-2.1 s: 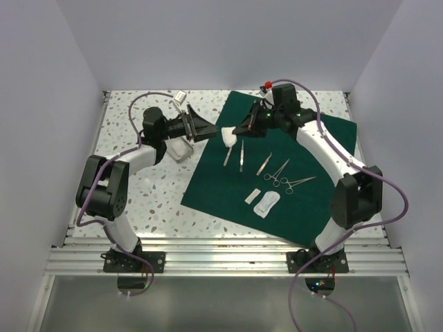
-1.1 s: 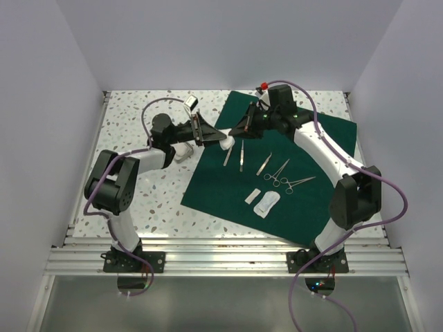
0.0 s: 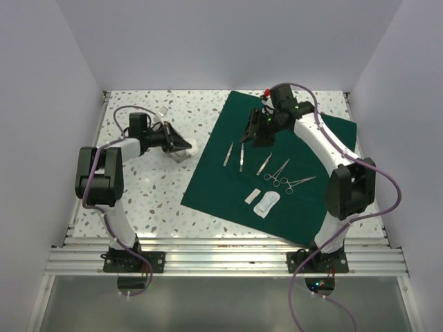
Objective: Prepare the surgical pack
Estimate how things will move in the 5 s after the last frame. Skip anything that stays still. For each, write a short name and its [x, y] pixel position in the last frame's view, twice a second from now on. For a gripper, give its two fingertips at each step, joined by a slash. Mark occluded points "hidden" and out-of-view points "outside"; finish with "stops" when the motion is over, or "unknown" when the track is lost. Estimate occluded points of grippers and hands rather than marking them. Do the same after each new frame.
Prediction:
white gauze wad: [188, 147] [184, 147] [181, 147] [178, 148] [175, 149] [173, 150] stops
white sealed pouch: [267, 204] [267, 204] [267, 204] [267, 204] [267, 204] [267, 204] [267, 204] [267, 204] [267, 204] [267, 203] [263, 195]
robot's left gripper: [191, 146]/[191, 146] [184, 147]/[184, 147] [182, 144]/[182, 144] [179, 145]/[179, 145] [172, 148]/[181, 142] [168, 150]/[180, 144] [161, 144]/[175, 138] [177, 150]/[190, 148] [196, 156]/[206, 154] [199, 157]/[209, 156] [207, 159]/[217, 157]
robot's right gripper: [241, 142]/[252, 146] [245, 144]/[256, 149] [245, 145]/[255, 150] [244, 145]/[255, 150] [243, 146]/[253, 151] [243, 147]/[253, 152] [243, 151]/[253, 156] [265, 181]/[273, 186] [268, 206]/[274, 211] [269, 202]/[273, 205] [272, 196]/[272, 196]

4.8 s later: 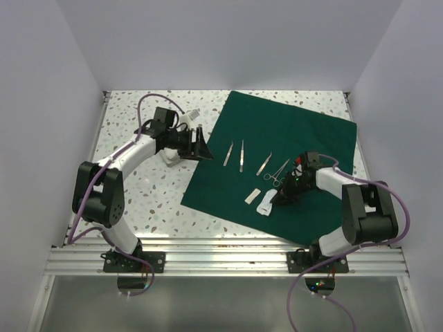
white sealed pouch: [267, 202] [252, 178] [238, 159] [218, 149] [198, 140] [178, 141] [166, 139] [163, 138] [163, 138] hidden hidden
robot's left gripper: [203, 159]/[213, 157] [217, 155]/[226, 152] [231, 158]/[236, 155] [235, 155]/[236, 154] [190, 138]/[190, 138] [168, 140]/[168, 140] [162, 136]/[162, 136] [160, 139]/[164, 131] [151, 138]/[159, 129] [176, 152]/[186, 147] [183, 155]/[192, 151]
robot's right gripper: [271, 201]/[271, 202] [265, 173]/[265, 173] [244, 159]/[244, 159] [240, 155]/[240, 155] [247, 151]/[256, 156] [248, 156]/[258, 161] [249, 157]/[259, 162] [247, 159]/[258, 165] [246, 184]/[257, 190] [251, 191]/[259, 196] [253, 190]/[255, 192]

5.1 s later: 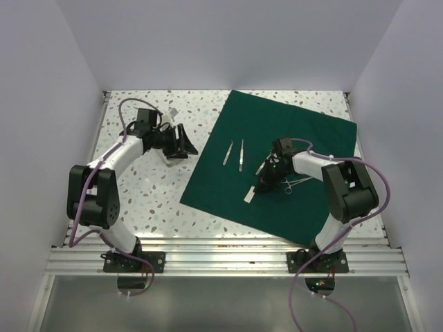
small white strip packet: [251, 194] [240, 172] [230, 157] [211, 145] [189, 135] [163, 139] [161, 140] [161, 140] [161, 140] hidden hidden
robot's left gripper: [188, 156]/[197, 152] [212, 156]/[219, 154] [224, 154]/[228, 150] [228, 150]/[228, 150] [195, 133]/[195, 133] [164, 135]/[164, 135] [158, 139]/[163, 133] [160, 126]/[168, 121] [185, 151]/[195, 149] [186, 153]/[196, 151] [189, 155]/[199, 153]
robot's right gripper: [254, 190]/[255, 191] [243, 167]/[243, 167] [230, 145]/[230, 145] [227, 146]/[227, 146] [232, 149]/[240, 153] [240, 155]/[248, 158] [242, 155]/[250, 159] [274, 163]/[283, 169] [257, 153]/[267, 157] [237, 150]/[247, 153] [243, 153]/[244, 153]

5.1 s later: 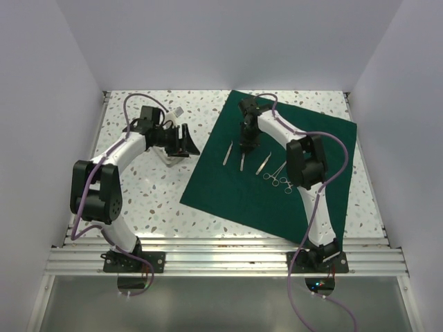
long straight steel tweezers: [243, 156] [229, 147] [220, 142] [190, 143] [168, 143] stops
short steel tweezers: [228, 154] [228, 154] [228, 154] [228, 154] [228, 154] [228, 154] [228, 154] [228, 154] [227, 154] [224, 149] [215, 142]
robot's left gripper: [189, 155]/[199, 153] [205, 152]/[215, 149] [215, 153]/[221, 151] [196, 148]/[196, 148] [169, 151]/[169, 151] [170, 151]/[172, 150] [165, 154]/[175, 147] [163, 153]/[173, 147] [169, 153]/[181, 148] [192, 148]/[202, 144] [206, 148]/[215, 145]
robot's right gripper: [243, 152]/[244, 153] [227, 139]/[228, 139] [219, 138]/[220, 138] [230, 128]/[244, 133] [247, 138]/[262, 144] [245, 141]/[260, 146] [230, 151]/[244, 155] [224, 146]/[233, 149] [228, 148]/[233, 149] [226, 145]/[227, 145] [214, 134]/[215, 134]

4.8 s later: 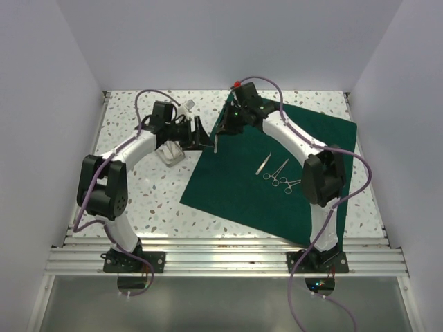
short steel tweezers: [216, 141] [212, 145] [173, 144] [166, 148] stops
curved-tip steel tweezers: [264, 164] [264, 164] [264, 164] [264, 164] [264, 164] [264, 164] [263, 163] [264, 164] [264, 164] [260, 162] [232, 149]
robot's left gripper: [204, 148]/[214, 144] [214, 148]/[214, 148] [171, 150]/[171, 150] [165, 153]/[166, 153] [161, 153]/[171, 147] [177, 148]/[187, 144] [196, 147]/[209, 143] [211, 145]/[223, 142] [211, 146]/[222, 144] [213, 146]/[224, 144] [220, 149]/[230, 147]
robot's right gripper: [216, 133]/[217, 133] [212, 135]/[215, 137] [243, 138]/[256, 145] [243, 144]/[257, 151] [257, 149]/[269, 153] [263, 157]/[273, 160] [267, 156]/[267, 156] [258, 144]/[267, 147] [267, 158]/[274, 161] [264, 153]/[264, 154] [229, 136]/[229, 136]

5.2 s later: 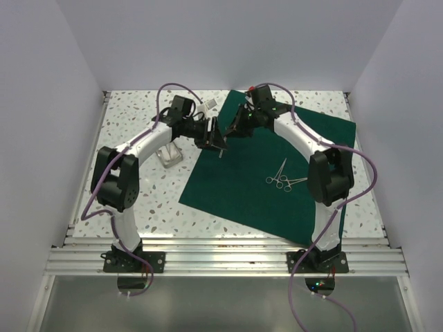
curved-tip steel tweezers: [223, 145] [195, 144] [163, 144] [158, 150] stops
long steel ring forceps: [296, 182] [296, 182] [296, 182] [296, 182] [296, 182] [296, 182] [296, 182] [297, 183] [300, 185] [295, 173] [255, 156]
robot's left gripper: [220, 149]/[228, 148] [205, 147]/[205, 147] [167, 149]/[167, 149] [161, 156]/[170, 152] [169, 149]/[180, 145] [183, 150]/[193, 146] [184, 150]/[195, 146] [187, 148]/[197, 144] [193, 149]/[203, 146] [202, 149]/[212, 146] [221, 151]/[230, 149]
robot's right gripper: [225, 135]/[226, 135] [228, 131]/[241, 138] [255, 141]/[268, 150] [262, 145]/[275, 153] [286, 164]/[299, 171] [296, 171]/[306, 177] [302, 174]/[311, 180] [306, 178]/[308, 180] [308, 177]/[309, 178] [304, 165]/[306, 166] [263, 142]/[264, 143]

